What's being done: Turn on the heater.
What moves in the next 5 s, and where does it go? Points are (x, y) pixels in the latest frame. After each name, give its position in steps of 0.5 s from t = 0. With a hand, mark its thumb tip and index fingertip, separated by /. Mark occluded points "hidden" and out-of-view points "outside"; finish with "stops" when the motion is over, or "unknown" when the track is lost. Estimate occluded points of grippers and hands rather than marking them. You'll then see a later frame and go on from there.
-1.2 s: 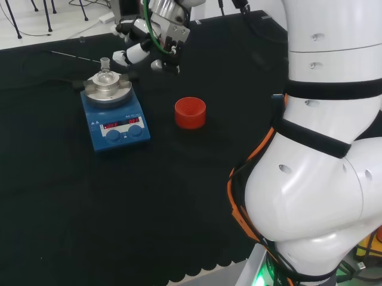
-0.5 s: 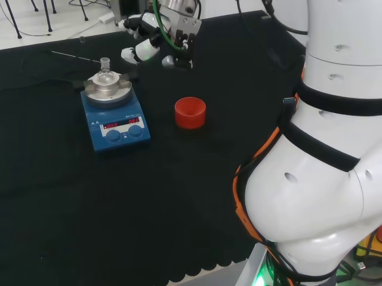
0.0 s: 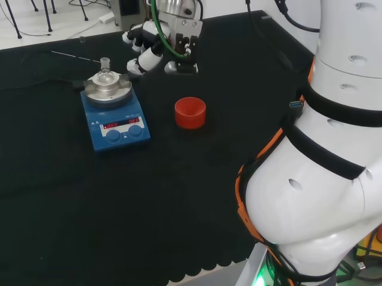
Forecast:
white and black robot hand: (130, 69)/(126, 39) (133, 73)/(122, 50) (137, 78)/(118, 61) (136, 87)/(107, 73) (136, 98)/(106, 90) (135, 105)/(105, 98) (135, 112)/(105, 106) (134, 118)/(106, 113) (136, 121)/(108, 117) (137, 123)/(110, 120) (139, 125)/(112, 123)

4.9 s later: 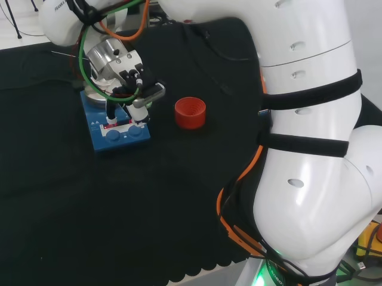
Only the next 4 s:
white and black robot hand: (139, 125)/(112, 123) (140, 126)/(113, 125) (141, 127)/(115, 126) (139, 129)/(114, 129) (139, 130)/(114, 129) (140, 130)/(114, 129) (141, 129)/(116, 129) (140, 130)/(114, 132) (138, 132)/(113, 135)

